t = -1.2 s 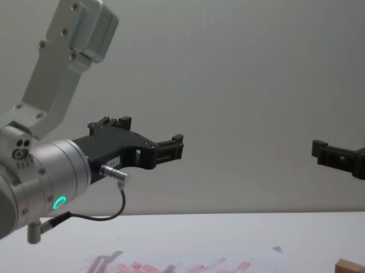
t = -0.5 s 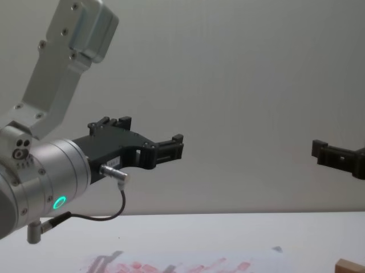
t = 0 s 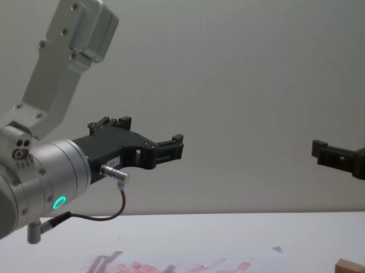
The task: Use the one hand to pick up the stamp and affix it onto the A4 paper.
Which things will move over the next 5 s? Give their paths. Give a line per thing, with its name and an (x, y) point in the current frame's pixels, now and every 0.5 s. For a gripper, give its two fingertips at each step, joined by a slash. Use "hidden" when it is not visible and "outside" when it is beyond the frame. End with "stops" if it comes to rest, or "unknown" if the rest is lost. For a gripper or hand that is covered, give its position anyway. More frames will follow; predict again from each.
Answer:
wooden block stamp: (357, 272) (357, 272) (357, 272) (357, 272) (357, 272) (357, 272) (358, 272) (359, 272) (347, 254) (333, 230) (304, 236)
right gripper: (316, 148)/(364, 135) (317, 150)/(364, 137) (331, 179)/(364, 165) (355, 230)/(364, 214) (361, 259)/(364, 243) (359, 266)/(364, 253) (356, 269)/(364, 260) (354, 272)/(364, 267) (342, 253)/(356, 247) (329, 228)/(344, 221) (301, 235)/(316, 228)

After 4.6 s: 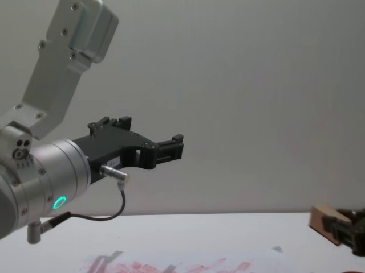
wooden block stamp: (330, 225) (297, 239) (271, 255) (269, 272) (267, 272) (275, 246) (310, 240) (344, 235) (364, 232) hidden hidden
right gripper: (326, 223)/(342, 216) (294, 238)/(309, 231) (268, 255)/(282, 249) (263, 272)/(277, 272) (261, 272)/(274, 272) (271, 246)/(286, 239) (307, 240)/(316, 233) (343, 233)/(347, 227) (363, 235)/(364, 228) (359, 250)/(364, 239) (354, 264)/(364, 249)

